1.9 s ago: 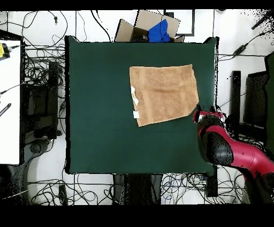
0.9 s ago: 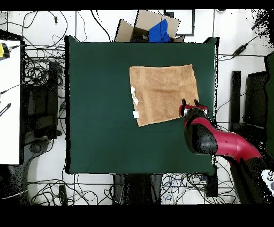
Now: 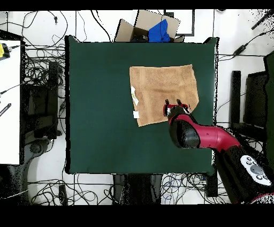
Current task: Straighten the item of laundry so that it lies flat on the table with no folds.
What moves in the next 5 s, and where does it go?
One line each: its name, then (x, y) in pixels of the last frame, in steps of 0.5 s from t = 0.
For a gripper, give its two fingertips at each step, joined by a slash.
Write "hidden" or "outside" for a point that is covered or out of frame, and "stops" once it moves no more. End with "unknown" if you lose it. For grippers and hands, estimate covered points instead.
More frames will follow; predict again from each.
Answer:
gripper: (168, 100)/(176, 100) (170, 98)/(178, 97) (186, 93)/(194, 93) (193, 87)/(201, 88) (193, 83)/(201, 84) (191, 81)/(199, 81) (189, 79)/(197, 80) (185, 78)/(193, 79) (175, 77)/(184, 77) (174, 75)/(182, 76) (176, 76)/(184, 77)

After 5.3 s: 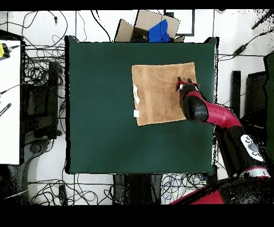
gripper: (180, 78)/(187, 78) (182, 77)/(190, 78) (182, 80)/(189, 81) (179, 84)/(187, 85) (174, 85)/(182, 85) (170, 83)/(178, 84) (167, 83)/(175, 84) (160, 87)/(167, 88) (156, 92)/(163, 93) (162, 94)/(169, 95) (158, 96)/(165, 97)

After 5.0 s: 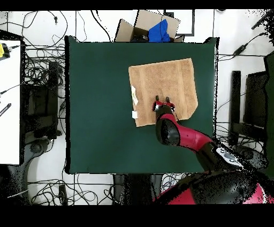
gripper: (158, 96)/(165, 97) (155, 99)/(162, 100) (149, 105)/(157, 106) (143, 112)/(151, 113) (139, 118)/(147, 119) (150, 116)/(158, 117) (168, 118)/(176, 120) (174, 114)/(182, 116) (174, 113)/(182, 115) (177, 113)/(185, 115) (180, 110)/(188, 112)

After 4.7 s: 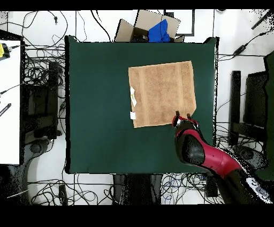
gripper: (179, 111)/(187, 113) (181, 110)/(189, 111) (183, 109)/(191, 111) (185, 108)/(192, 110) (181, 109)/(188, 111) (179, 110)/(187, 112) (179, 110)/(186, 111) (179, 110)/(186, 111) (182, 109)/(184, 110) stops

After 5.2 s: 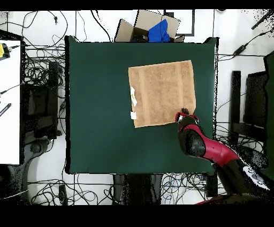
gripper: (184, 109)/(184, 109) (187, 111)/(187, 111) (187, 114)/(187, 114) (184, 116)/(184, 116) (179, 114)/(187, 116) (183, 113)/(191, 114) (189, 106)/(198, 108) (195, 98)/(204, 101) (202, 94)/(210, 96) (205, 90)/(214, 93) (207, 89)/(216, 92)

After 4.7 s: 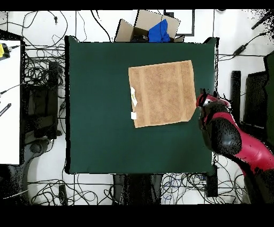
gripper: (205, 90)/(214, 93) (207, 88)/(216, 91) (209, 86)/(218, 89) (198, 83)/(207, 85) (186, 81)/(196, 83) (189, 83)/(198, 85) (190, 84)/(199, 86) (182, 81)/(191, 83) (176, 81)/(186, 83) (176, 80)/(185, 82) (173, 79)/(182, 81)

